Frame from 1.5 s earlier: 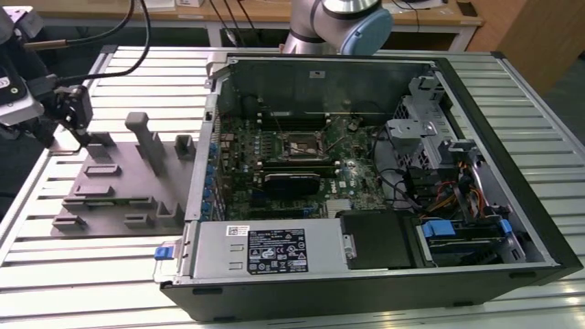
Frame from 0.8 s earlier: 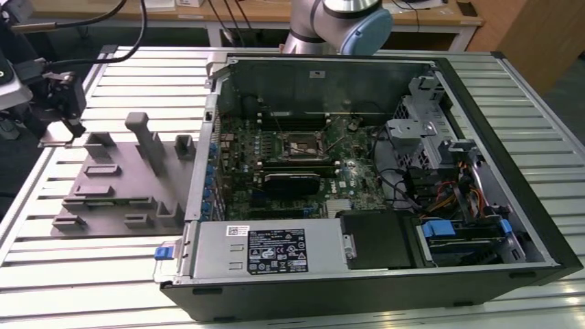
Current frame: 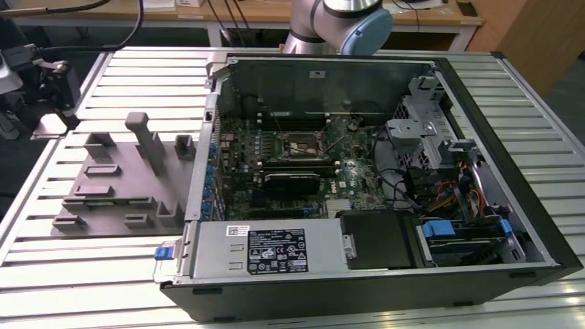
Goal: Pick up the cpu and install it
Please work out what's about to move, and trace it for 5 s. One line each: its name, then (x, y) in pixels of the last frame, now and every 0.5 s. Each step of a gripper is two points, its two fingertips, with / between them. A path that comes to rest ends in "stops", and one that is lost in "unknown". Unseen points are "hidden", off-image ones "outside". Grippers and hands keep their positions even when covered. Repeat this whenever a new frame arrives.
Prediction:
silver CPU chip: (50, 126) (45, 120) (40, 114) (35, 108) (30, 102) (25, 95) (20, 87) (15, 80) (10, 73) (5, 65) (1, 57)
gripper: (74, 126)/(43, 127) (70, 120)/(38, 121) (65, 113)/(32, 115) (61, 107)/(27, 109) (56, 101)/(22, 103) (52, 95)/(17, 97) (47, 89)/(11, 90) (42, 82)/(6, 83) (37, 74)/outside (31, 66)/outside (24, 57)/outside

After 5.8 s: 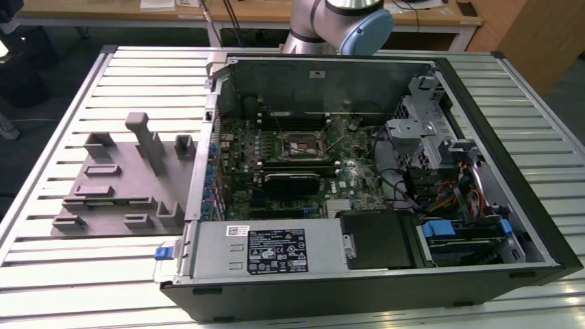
silver CPU chip: (0, 49) (5, 49) (13, 49) (25, 50) (37, 50) (49, 50) (60, 50) (72, 50) (83, 50) (94, 50) (104, 50)
gripper: (20, 51)/outside (29, 51)/outside (42, 51)/(2, 53) (54, 51)/(14, 53) (66, 51)/(26, 53) (78, 51)/(38, 53) (89, 51)/(50, 53) (100, 51)/(61, 53) (111, 51)/(72, 53) (121, 51)/(82, 53) (130, 51)/(92, 53)

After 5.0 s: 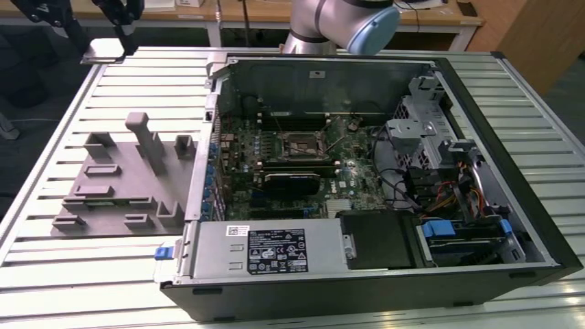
silver CPU chip: (104, 50) (114, 50) (123, 50) (133, 50) (142, 50) (152, 50) (161, 50) (169, 50) (177, 50) (186, 50) (194, 50)
gripper: (130, 51)/(92, 53) (140, 51)/(102, 53) (149, 51)/(111, 53) (157, 51)/(120, 53) (166, 51)/(129, 53) (176, 51)/(138, 53) (184, 52)/(147, 53) (193, 52)/(155, 53) (201, 51)/(164, 53) (209, 51)/(172, 53) (216, 51)/(179, 53)

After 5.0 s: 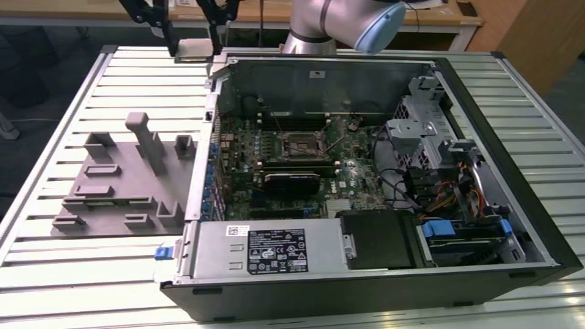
silver CPU chip: (194, 50) (203, 50) (212, 50) (221, 50) (230, 50) (240, 50) (250, 50) (258, 50) (266, 50) (275, 52) (283, 58)
gripper: (216, 51)/(179, 53) (224, 52)/(187, 53) (232, 52)/(196, 53) (241, 52)/(205, 53) (251, 52)/(215, 53) (260, 52)/(224, 53) (269, 52)/(234, 53) (277, 52)/(242, 53) (285, 52)/(250, 53) (293, 54)/(258, 55) (301, 60)/(267, 61)

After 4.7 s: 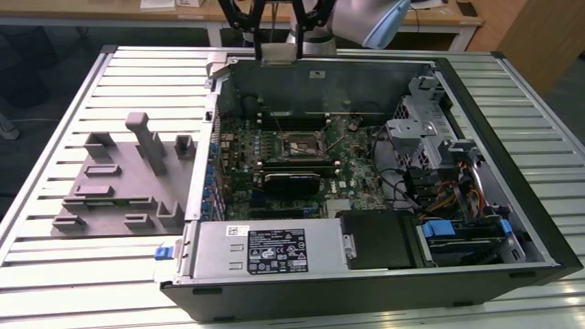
silver CPU chip: (278, 54) (286, 60) (290, 65) (293, 70) (295, 76) (296, 80) (297, 85) (298, 89) (299, 92) (299, 97) (300, 101)
gripper: (297, 56)/(262, 57) (304, 62)/(270, 63) (308, 68)/(275, 69) (310, 73)/(278, 75) (312, 79)/(280, 80) (312, 83)/(281, 84) (312, 87)/(282, 88) (313, 90)/(283, 91) (313, 94)/(284, 95) (313, 99)/(285, 101) (313, 103)/(286, 104)

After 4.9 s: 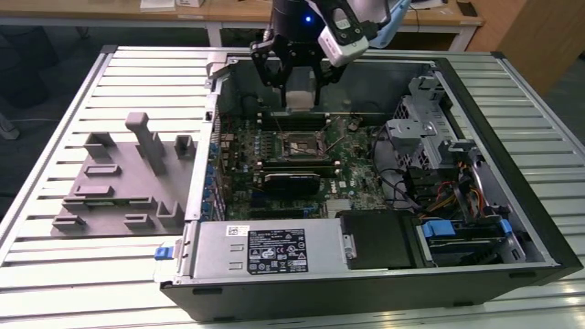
silver CPU chip: (300, 101) (299, 103) (298, 105) (298, 108) (297, 110) (298, 111) (298, 112) (300, 114) (303, 116) (304, 119) (304, 121)
gripper: (313, 103)/(286, 104) (313, 105)/(286, 106) (312, 108)/(285, 109) (311, 109)/(285, 111) (310, 111)/(285, 112) (309, 111)/(285, 112) (310, 113)/(286, 114) (312, 115)/(288, 116) (314, 116)/(290, 117) (316, 119)/(292, 120) (316, 122)/(292, 123)

